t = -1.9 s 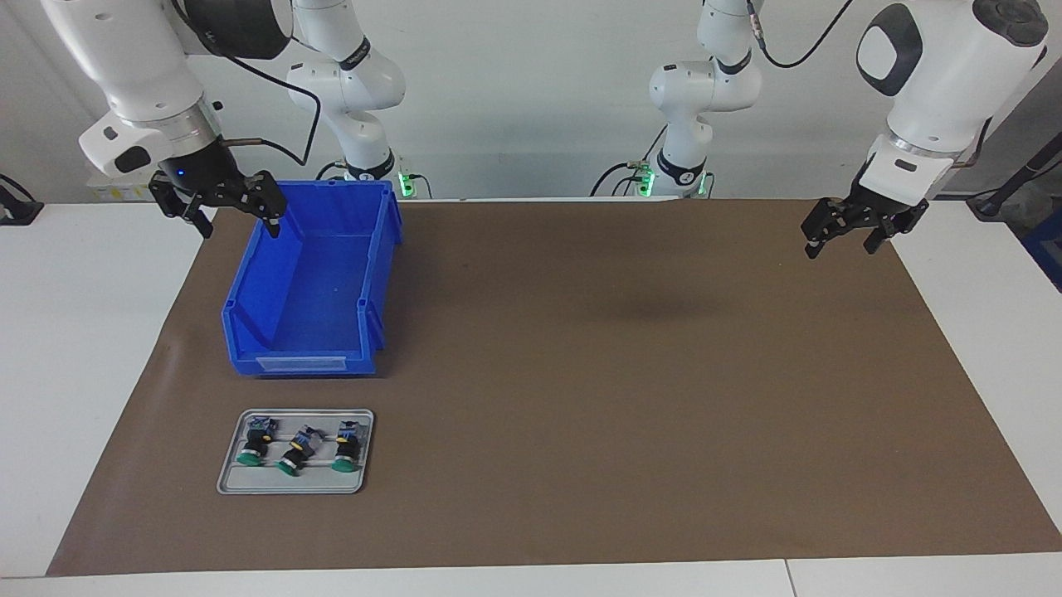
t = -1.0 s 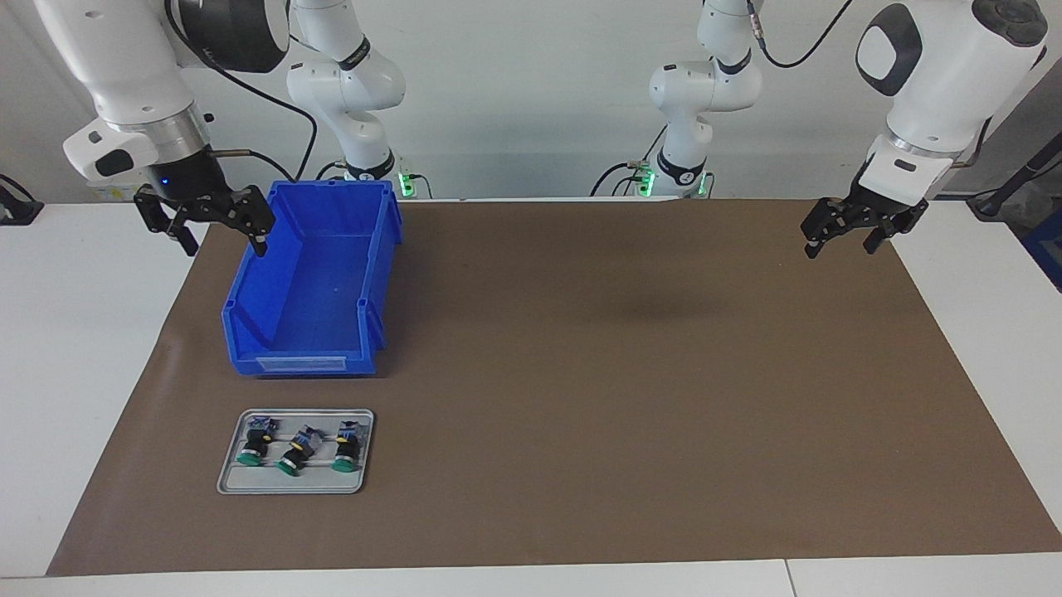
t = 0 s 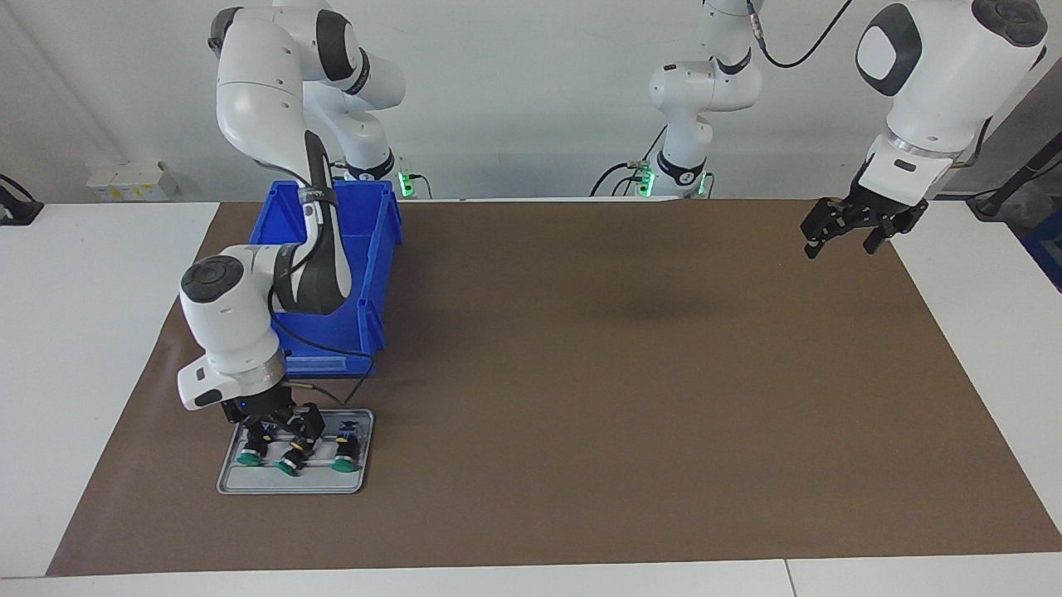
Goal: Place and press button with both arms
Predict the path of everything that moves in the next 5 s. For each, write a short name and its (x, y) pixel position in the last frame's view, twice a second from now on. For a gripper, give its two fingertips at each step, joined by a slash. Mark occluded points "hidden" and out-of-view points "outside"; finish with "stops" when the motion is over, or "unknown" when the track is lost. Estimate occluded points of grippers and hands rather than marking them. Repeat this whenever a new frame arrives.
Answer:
green-capped push button: (299, 451) (299, 451) (291, 450) (284, 448) (377, 407) (495, 356) (567, 332) (577, 331) stops
robot's left gripper: (815, 252)/(870, 247) (815, 252)/(870, 247) (815, 252)/(870, 247) (815, 252)/(870, 247) (815, 252)/(870, 247) (815, 252)/(870, 247) (813, 252)/(868, 247) (814, 253)/(869, 247) (789, 263)/(846, 261) (695, 267)/(751, 284) (628, 253)/(666, 285)
robot's right gripper: (259, 435)/(307, 445) (280, 447)/(319, 455) (289, 449)/(312, 454) (284, 444)/(299, 450) (349, 409)/(355, 423) (504, 351)/(504, 366) (581, 321)/(584, 333) (577, 328)/(579, 340) (571, 313)/(581, 345) (468, 312)/(491, 346) (328, 315)/(366, 341)

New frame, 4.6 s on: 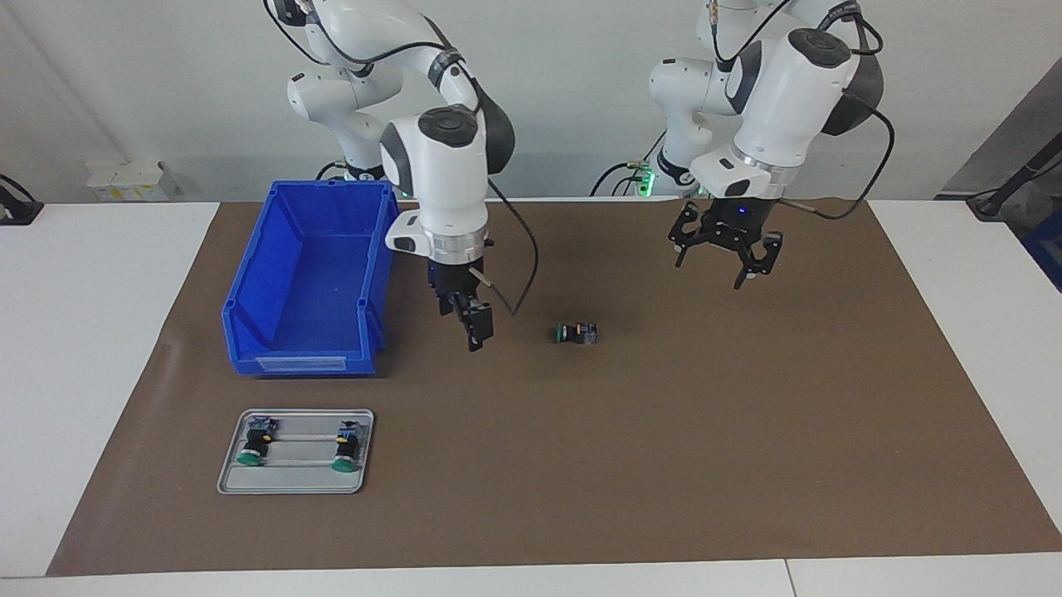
robot's left gripper: (682, 264)/(736, 284) (622, 255)/(657, 288) (584, 270)/(607, 305) (569, 284)/(586, 320) (541, 301)/(555, 336) (550, 310)/(565, 345) (555, 315)/(570, 350) (556, 319)/(570, 352) (555, 322)/(568, 353) (556, 325)/(567, 352) (557, 332)/(562, 346)
robot's right gripper: (445, 315)/(472, 348) (311, 309)/(352, 334) (245, 259)/(300, 271) (247, 236)/(303, 247) (245, 225)/(303, 230) (236, 215)/(296, 219) stops

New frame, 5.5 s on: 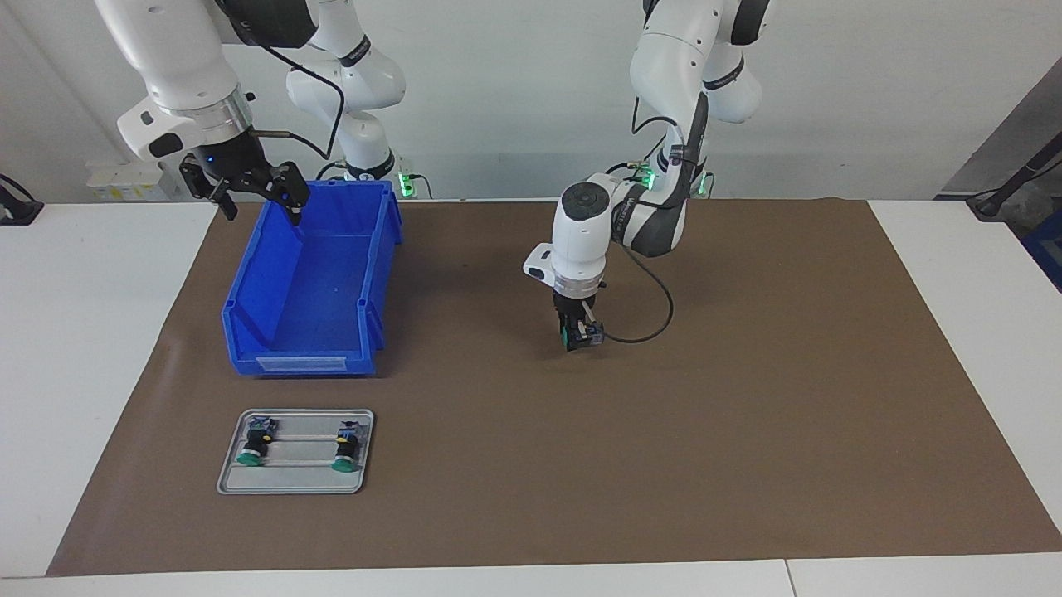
green-capped push button: (582, 335) (626, 338) (669, 332) (667, 324) (663, 315) (642, 306) (636, 300) (636, 295) (636, 290) (607, 295) (595, 303)
robot's left gripper: (563, 334)/(570, 349) (608, 342)/(620, 356) (649, 333)/(663, 349) (672, 334)/(686, 350) (650, 316)/(664, 331) (623, 300)/(634, 317) (634, 293)/(644, 310) (639, 281)/(648, 297) (630, 279)/(638, 295) (594, 285)/(602, 301) (582, 295)/(590, 311)

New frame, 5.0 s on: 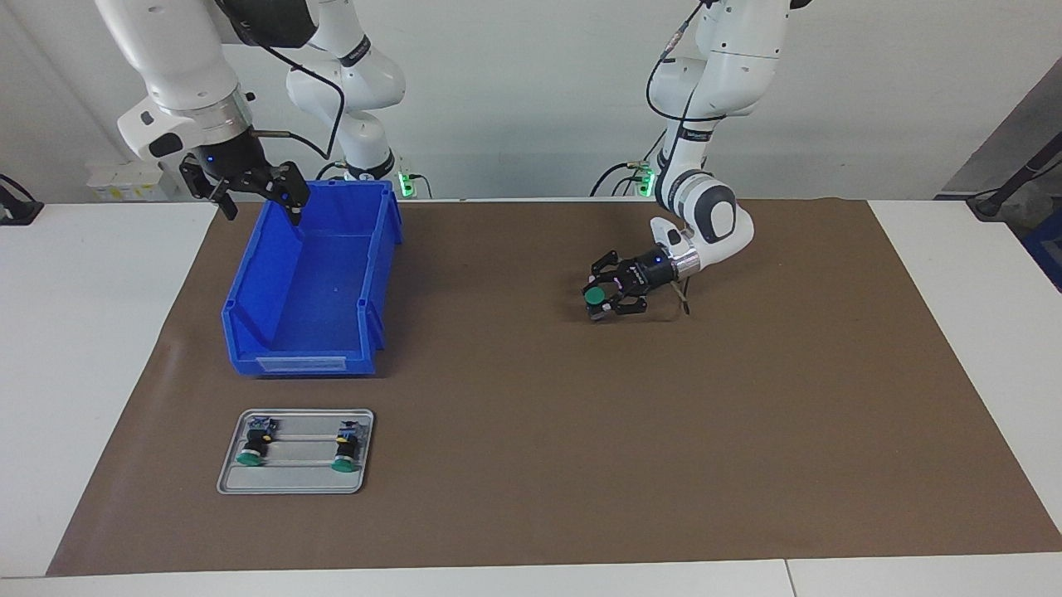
robot's left gripper: (582, 295)/(590, 311) (580, 297)/(589, 312) (581, 298)/(589, 313) (582, 298)/(591, 314) (583, 298)/(592, 315) (583, 297)/(595, 317) (583, 295)/(598, 319) (583, 291)/(601, 322) (584, 289)/(606, 326) (578, 293)/(610, 330) (589, 285)/(628, 319)

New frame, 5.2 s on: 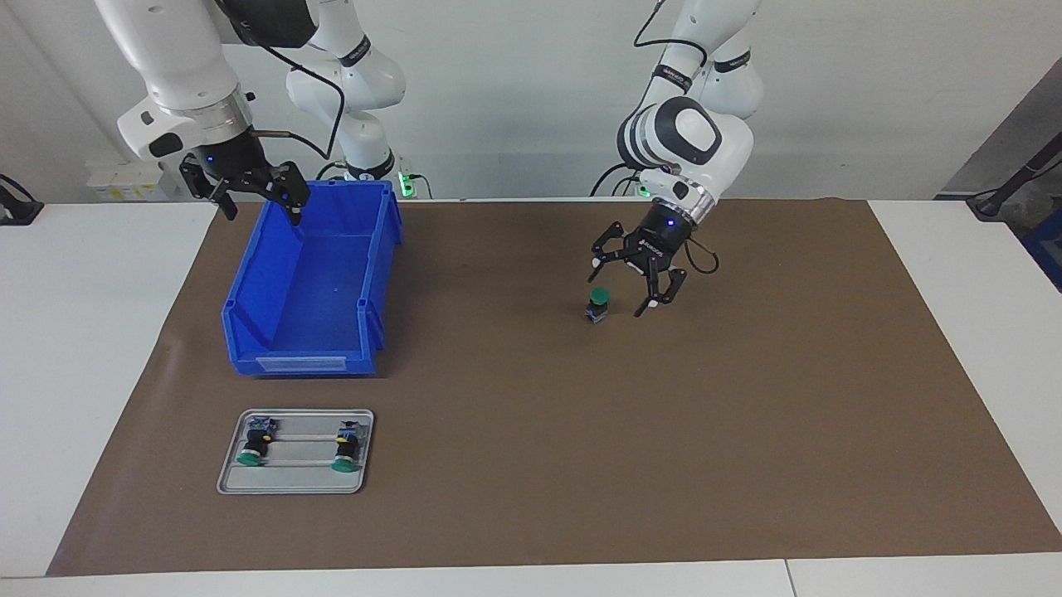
robot's left gripper: (593, 284)/(637, 316) (600, 277)/(651, 304) (574, 266)/(624, 298) (545, 245)/(589, 286) (552, 226)/(591, 277) (605, 212)/(638, 259) (625, 230)/(668, 258) (650, 214)/(702, 225) (663, 232)/(708, 237) (632, 283)/(633, 283) (625, 306)/(625, 306)

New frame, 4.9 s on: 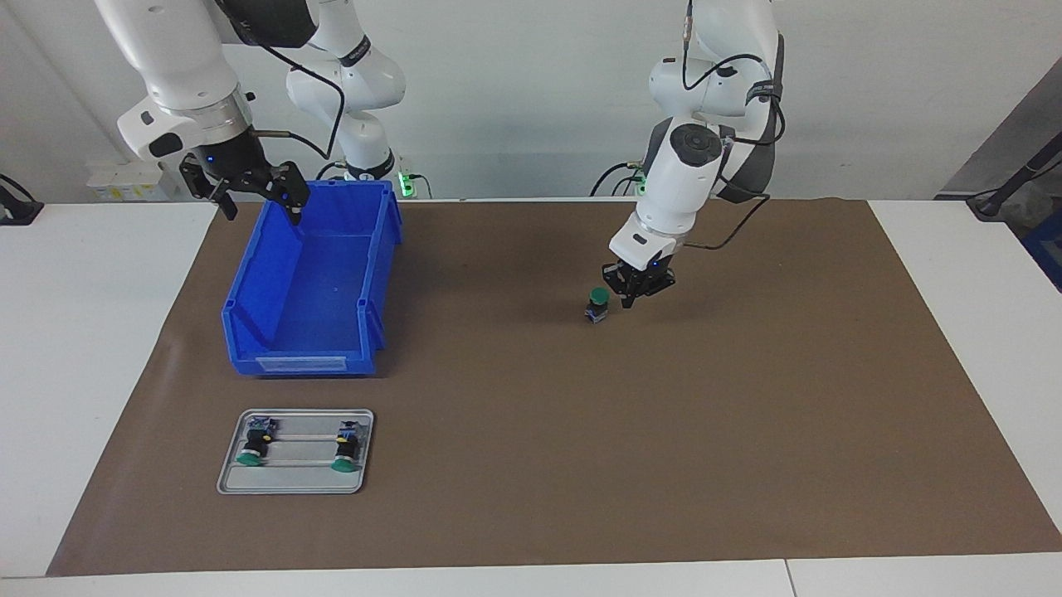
robot's left gripper: (625, 305)/(625, 305) (610, 308)/(611, 308) (606, 309)/(607, 309) (607, 312)/(608, 312) (620, 309)/(621, 309) (604, 300)/(604, 300) (603, 301)/(604, 301) (604, 304)/(605, 304) (612, 301)/(612, 301) (718, 306)/(719, 306) (808, 273)/(832, 271)

